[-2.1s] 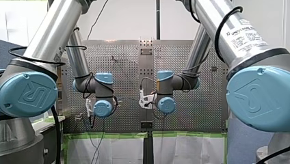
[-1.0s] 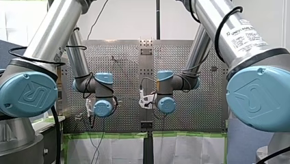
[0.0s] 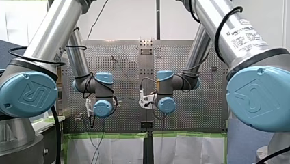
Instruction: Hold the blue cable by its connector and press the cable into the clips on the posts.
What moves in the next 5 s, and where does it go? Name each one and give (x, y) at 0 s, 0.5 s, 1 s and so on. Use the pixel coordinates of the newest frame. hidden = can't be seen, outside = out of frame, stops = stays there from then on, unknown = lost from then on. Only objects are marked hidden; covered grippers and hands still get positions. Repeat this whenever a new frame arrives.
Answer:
blue cable: (109, 121) (109, 121) (109, 121) (109, 121) (109, 121) (109, 121) (107, 124) (105, 128) (103, 127) (102, 121) (102, 116)
robot's left gripper: (114, 100) (114, 100) (114, 100) (114, 100) (114, 100) (114, 100) (114, 100) (109, 111) (108, 113) (106, 106) (108, 93)
robot's right gripper: (154, 97) (154, 97) (154, 97) (154, 97) (154, 97) (154, 97) (154, 97) (153, 107) (155, 112) (151, 101) (147, 82)

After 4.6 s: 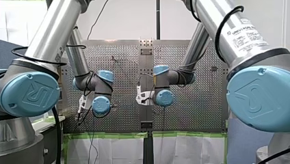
blue cable: (102, 121) (102, 115) (102, 110) (102, 105) (103, 102) (102, 100) (101, 99) stops
robot's left gripper: (106, 105) (108, 91) (106, 77) (107, 63) (110, 55) (109, 55) (106, 52) (103, 61) (101, 59) (104, 59) (104, 56)
robot's right gripper: (150, 98) (147, 80) (145, 74) (144, 70) (144, 68) (145, 67) (144, 64) (141, 60) stops

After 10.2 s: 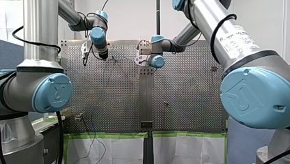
robot's left gripper: (106, 56) (108, 55) (110, 55) (111, 55) (111, 55) (114, 53) (117, 56) stops

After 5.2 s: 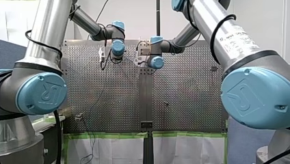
blue cable: (104, 98) (104, 98) (104, 99) (103, 100) (105, 102) (110, 102) (108, 102) (108, 102) (110, 102) (112, 101) (116, 101)
robot's left gripper: (119, 56) (120, 56) (125, 66) (126, 77) (130, 86) (134, 89) (137, 99) (141, 103) (146, 103) (153, 103) (157, 104)
robot's right gripper: (144, 61) (144, 62) (148, 69) (151, 88) (155, 95) (158, 99) (162, 105) (167, 111) (172, 110) (181, 111) (182, 109)

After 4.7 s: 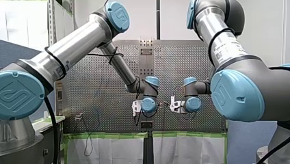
blue cable: (113, 101) (117, 101) (119, 101) (118, 101) (119, 100) stops
robot's left gripper: (155, 106) (158, 104) (158, 104) (158, 105) (161, 110) (164, 104) (163, 104) (162, 105) (161, 103) (159, 101) (158, 101)
robot's right gripper: (183, 110) (182, 109) (180, 108) (183, 107) (187, 106) (190, 106) (190, 106) (190, 105) (190, 104) (190, 101) (190, 99)

